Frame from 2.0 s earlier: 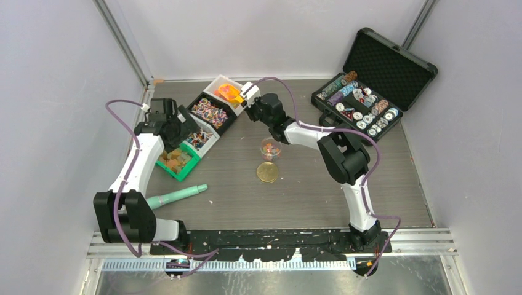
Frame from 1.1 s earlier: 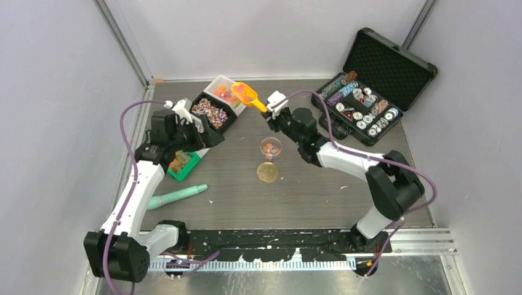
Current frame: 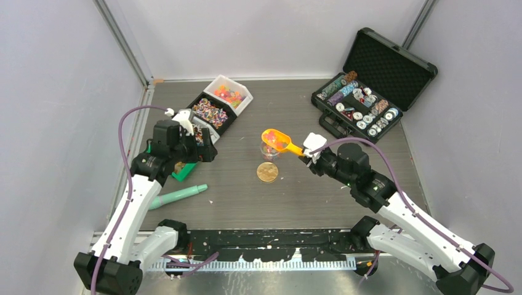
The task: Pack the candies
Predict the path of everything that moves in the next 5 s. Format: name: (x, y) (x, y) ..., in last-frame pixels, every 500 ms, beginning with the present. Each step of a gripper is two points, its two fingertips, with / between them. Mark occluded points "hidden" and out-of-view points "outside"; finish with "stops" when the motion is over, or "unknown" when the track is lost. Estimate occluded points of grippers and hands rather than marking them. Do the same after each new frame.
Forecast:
orange plastic scoop: (282, 143) (287, 149) (290, 151) (289, 150) (288, 151) (288, 152) (288, 152) (285, 150) (281, 140) (255, 107) (248, 101)
robot's left gripper: (192, 151)/(216, 151) (192, 152)/(216, 151) (192, 152)/(216, 151) (193, 152)/(217, 152) (193, 152)/(217, 152) (192, 152)/(216, 152) (191, 152)/(216, 152) (190, 152)/(214, 152) (184, 153)/(209, 149) (175, 152)/(193, 142) (178, 152)/(189, 142)
robot's right gripper: (300, 156)/(304, 150) (305, 161)/(309, 155) (306, 161)/(310, 156) (304, 160)/(308, 154) (304, 159)/(307, 153) (304, 159)/(307, 153) (304, 159)/(307, 152) (304, 157)/(307, 150) (299, 145)/(302, 138) (270, 111)/(273, 105) (256, 101)/(259, 95)

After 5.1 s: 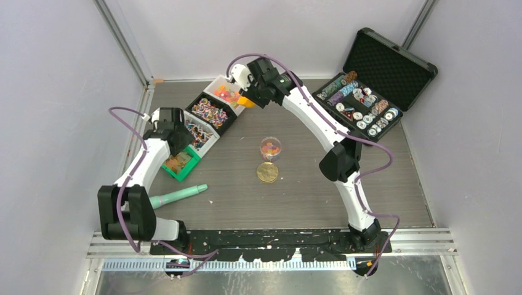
orange plastic scoop: (247, 101) (244, 100) hidden (225, 91) hidden (223, 91) (227, 93) (230, 91) (234, 93) (250, 102) (270, 125)
robot's left gripper: (180, 149)/(190, 141) (183, 144)/(190, 138) (186, 143)/(191, 140) (187, 143)/(190, 140) (188, 142)/(191, 140) (188, 142)/(190, 141) (189, 141)/(189, 141) (189, 141)/(189, 141) (188, 142)/(188, 142) (186, 144)/(192, 142) (181, 144)/(199, 138)
robot's right gripper: (256, 102)/(259, 96) (253, 100)/(256, 95) (246, 106)/(248, 100) (239, 107)/(241, 102) (235, 106)/(237, 102) (236, 107)/(239, 102) (237, 108)/(240, 104) (240, 104)/(244, 101) (245, 105)/(249, 101) (266, 115)/(270, 109) (292, 135)/(295, 129)

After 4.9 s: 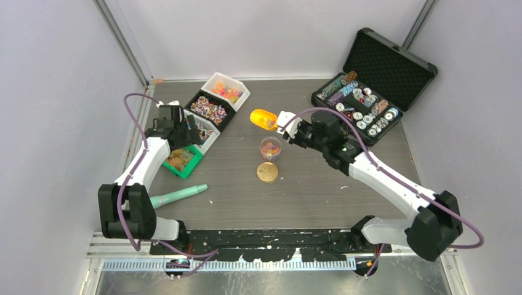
orange plastic scoop: (268, 121) (284, 145) (284, 147) hidden (259, 147) (257, 146) (253, 141) (251, 111) (241, 93) (234, 96) hidden
robot's left gripper: (181, 145)/(198, 140) (184, 142)/(205, 133) (187, 147)/(209, 140) (191, 149)/(212, 143) (213, 141)/(225, 134) (232, 149)/(242, 144) (227, 150)/(240, 143) (195, 142)/(218, 136) (177, 152)/(192, 142) (184, 153)/(197, 144) (186, 152)/(197, 145)
robot's right gripper: (288, 132)/(291, 126) (308, 152)/(310, 146) (307, 152)/(307, 145) (309, 149)/(309, 142) (288, 152)/(289, 145) (273, 152)/(275, 145) (263, 142)/(267, 136) (260, 104)/(264, 98) (244, 88)/(247, 83) (238, 98)/(240, 92) (233, 100)/(235, 95)

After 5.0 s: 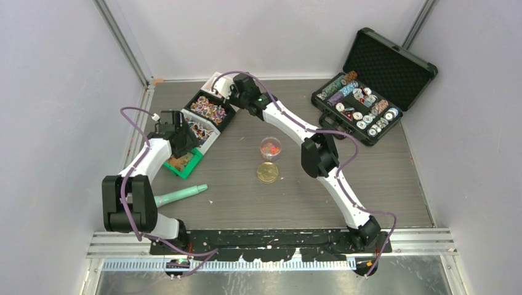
orange plastic scoop: hidden hidden (234, 94) (238, 88) (243, 86) (253, 93) (273, 129) (286, 149) (286, 150) (282, 148) (255, 135)
robot's left gripper: (186, 152)/(197, 145) (187, 151)/(198, 145) (182, 148)/(197, 139) (177, 145)/(197, 133) (180, 148)/(202, 138) (188, 152)/(209, 145) (190, 153)/(211, 148) (190, 155)/(211, 150) (189, 155)/(211, 151) (184, 157)/(207, 151) (157, 166)/(178, 150)
robot's right gripper: (233, 100)/(235, 95) (239, 104)/(241, 99) (243, 104)/(247, 100) (245, 95)/(249, 92) (253, 95)/(257, 91) (267, 107)/(271, 102) (290, 139)/(294, 133) (302, 156)/(305, 150) (302, 155)/(304, 148) (299, 151)/(302, 144) (270, 140)/(273, 133)

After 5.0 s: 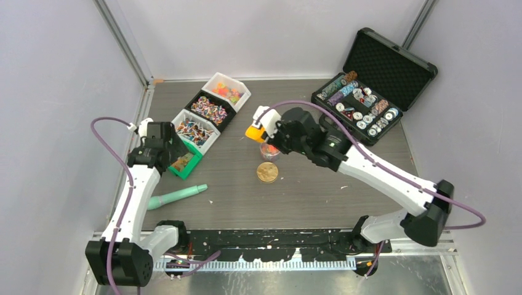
orange plastic scoop: (258, 134) (215, 139) (195, 146) (189, 150) (187, 159) (180, 156) (175, 153) (175, 153) (175, 151) (176, 150) (180, 152)
robot's left gripper: (158, 166)/(180, 151) (146, 168)/(160, 149) (152, 176)/(160, 160) (156, 177)/(163, 163) (160, 176)/(165, 165) (162, 172)/(166, 164) (163, 171)/(166, 164) (163, 171)/(166, 164) (162, 171)/(166, 164) (158, 179)/(168, 157) (158, 176)/(170, 153)
robot's right gripper: (272, 140)/(276, 133) (229, 144)/(232, 138) (208, 149)/(211, 143) (200, 151)/(203, 145) (196, 159)/(199, 153) (194, 161)/(197, 155) (191, 160)/(194, 154) (193, 162)/(196, 156) (194, 163)/(197, 158) (193, 161)/(197, 156) (197, 164)/(200, 158)

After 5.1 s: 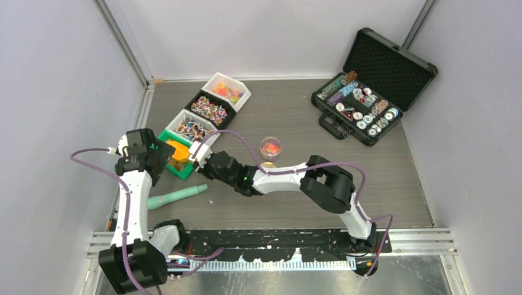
orange plastic scoop: (180, 152) (186, 148) (200, 132) (237, 128) (266, 140) (279, 148) (284, 151) (285, 151) (286, 150) (274, 150) (253, 150)
robot's left gripper: (158, 176)/(171, 153) (159, 163)/(173, 140) (165, 160)/(180, 138) (177, 155)/(195, 139) (185, 159)/(207, 151) (184, 159)/(206, 152) (181, 158)/(204, 152) (179, 160)/(202, 153) (177, 160)/(201, 154) (175, 161)/(199, 154) (158, 168)/(182, 154)
robot's right gripper: (197, 164)/(200, 159) (201, 161)/(204, 156) (216, 150)/(221, 144) (253, 149)/(259, 144) (284, 157)/(289, 152) (295, 165)/(299, 159) (294, 165)/(298, 159) (294, 164)/(297, 157) (293, 162)/(296, 155) (293, 160)/(295, 153) (277, 159)/(280, 153)

